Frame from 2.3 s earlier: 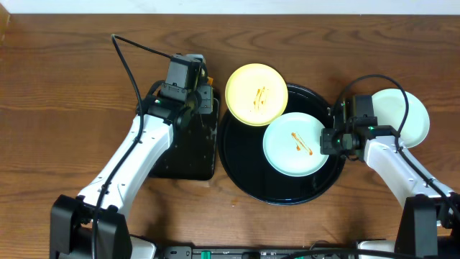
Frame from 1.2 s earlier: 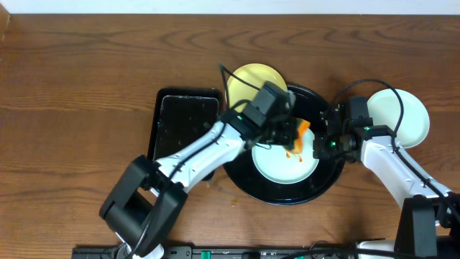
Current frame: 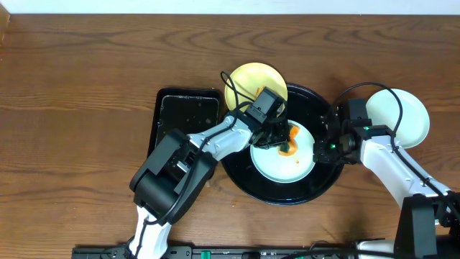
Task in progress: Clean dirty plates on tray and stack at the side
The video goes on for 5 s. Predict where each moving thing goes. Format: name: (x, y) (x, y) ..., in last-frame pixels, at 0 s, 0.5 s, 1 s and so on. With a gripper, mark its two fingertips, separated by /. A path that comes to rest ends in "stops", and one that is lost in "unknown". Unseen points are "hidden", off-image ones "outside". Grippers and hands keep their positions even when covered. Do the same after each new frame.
mint green plate: (283, 152) (283, 152) (284, 153) (284, 153) (284, 153) (283, 153) (283, 153) (283, 153) (284, 147) (284, 141) (289, 132)
yellow plate: (256, 94) (256, 94) (257, 95) (257, 95) (257, 95) (257, 95) (257, 95) (257, 95) (259, 98) (262, 102) (264, 106)
orange and green sponge: (289, 140) (282, 143) (300, 150) (303, 156) (287, 150) (271, 144) (233, 130) (190, 114) (188, 121) (185, 128) (183, 133)
robot's left gripper: (286, 138)/(287, 138) (280, 142)/(281, 142) (300, 148)/(301, 148) (303, 155)/(304, 155) (298, 156)/(300, 156) (273, 143)/(274, 143) (244, 119)/(245, 119) (186, 108)/(187, 108) (177, 129)/(179, 129) stops
robot's right gripper: (317, 154)/(317, 154) (317, 153)/(317, 153) (317, 154)/(317, 154) (317, 154)/(317, 154) (317, 154)/(317, 154) (317, 154)/(317, 154) (317, 154)/(317, 154) (315, 152)/(322, 153) (308, 147)/(311, 147) (306, 144)/(306, 144) (321, 125)/(321, 125)

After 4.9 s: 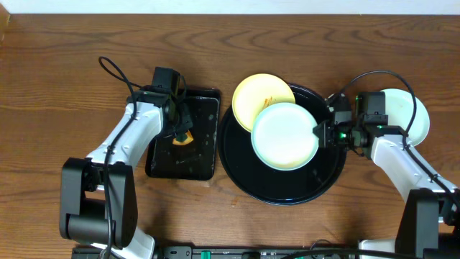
mint green plate: (285, 136) (293, 119) (299, 103) (307, 96) (322, 103) (379, 94) (403, 103) (400, 110) (397, 116) stops
yellow plate: (264, 104) (264, 106) (264, 106) (264, 106) (264, 106) (264, 106) (264, 106) (264, 106) (264, 106) (266, 112) (268, 119)
robot's right gripper: (316, 129)/(316, 129) (338, 106)/(338, 106) (329, 91)/(329, 91) (336, 85)/(336, 85) (351, 97)/(351, 97) (423, 104)/(423, 104) (436, 120)/(437, 120) (376, 102)/(390, 106) (315, 82)/(327, 80) (293, 97)/(304, 95) (294, 108)/(294, 108)

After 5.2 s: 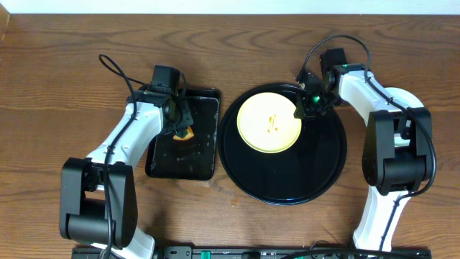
orange and green sponge: (183, 129) (217, 114) (261, 114) (264, 119) (257, 124) (252, 130) (257, 134) (263, 138) (250, 127) (220, 114) (199, 118)
robot's left gripper: (178, 124)/(180, 123) (210, 116)/(212, 116) (260, 106)/(262, 106) (281, 130)/(282, 129) (266, 130)/(267, 130) (249, 122)/(250, 122) (269, 127)/(270, 127) (264, 138)/(266, 138) (239, 117)/(240, 117) (214, 105)/(215, 105) (179, 110)/(181, 110)
robot's right gripper: (296, 116)/(296, 116) (295, 122)/(295, 122) (293, 124)/(293, 124) stops

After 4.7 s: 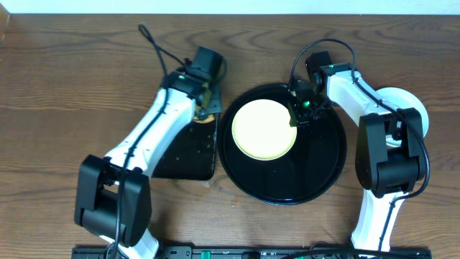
yellow plate: (264, 129) (264, 130) (264, 131) (263, 132) (263, 132) (263, 125) (280, 117) (286, 107) (293, 96) (298, 94) (348, 90)
orange and green sponge: (205, 110) (195, 122) (187, 132) stops
robot's left gripper: (196, 105)/(197, 105) (183, 120)/(184, 120) (178, 129)/(193, 129) (171, 106)/(193, 105) (167, 107)/(191, 106) stops
robot's right gripper: (292, 125)/(292, 125) (292, 126)/(292, 126) (291, 126)/(291, 126) (291, 125)/(291, 125) (290, 122)/(290, 122) (291, 111)/(291, 111) (308, 100)/(308, 100) (327, 85)/(327, 85) (309, 75)/(309, 75) (322, 73)/(322, 73) (388, 76)/(388, 76)

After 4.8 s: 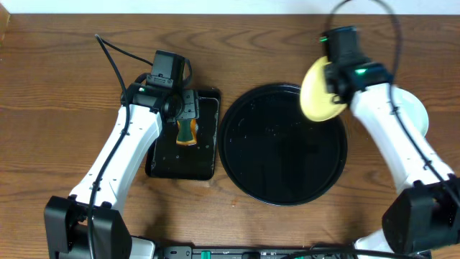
yellow plate: (325, 89) (383, 91) (374, 94) (358, 86) (340, 76) (340, 76) (340, 76) (334, 73) (330, 71) (349, 71) (386, 93)
robot's right gripper: (357, 73)/(357, 73) (422, 86)/(422, 86) (434, 104)/(434, 104) (390, 86)/(399, 89) (370, 76)/(382, 80) (364, 66)/(383, 70) (359, 79)/(374, 83) (359, 84)/(361, 85) (358, 82)/(358, 82) (383, 78)/(383, 78) (425, 103)/(425, 103)

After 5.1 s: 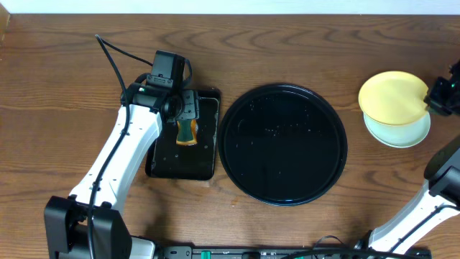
yellow plate: (394, 98) (396, 107) (397, 116) stops
robot's left gripper: (167, 108)/(192, 107) (167, 108)/(192, 107) (167, 108)/(192, 107) (167, 108)/(192, 107) (167, 108)/(192, 107) (167, 108)/(192, 107) (167, 108)/(192, 107) (167, 108)/(192, 107) (160, 109)/(187, 106) (140, 134)/(171, 129) (128, 139)/(162, 133)
robot's right gripper: (430, 109)/(430, 109) (427, 123)/(428, 123) (410, 115)/(419, 122) (326, 94)/(326, 94) (274, 96)/(274, 96) (269, 94)/(269, 94) (269, 80)/(269, 80) (272, 79)/(274, 78) (300, 84)/(331, 82) (319, 101)/(354, 103) (330, 108)/(369, 107)

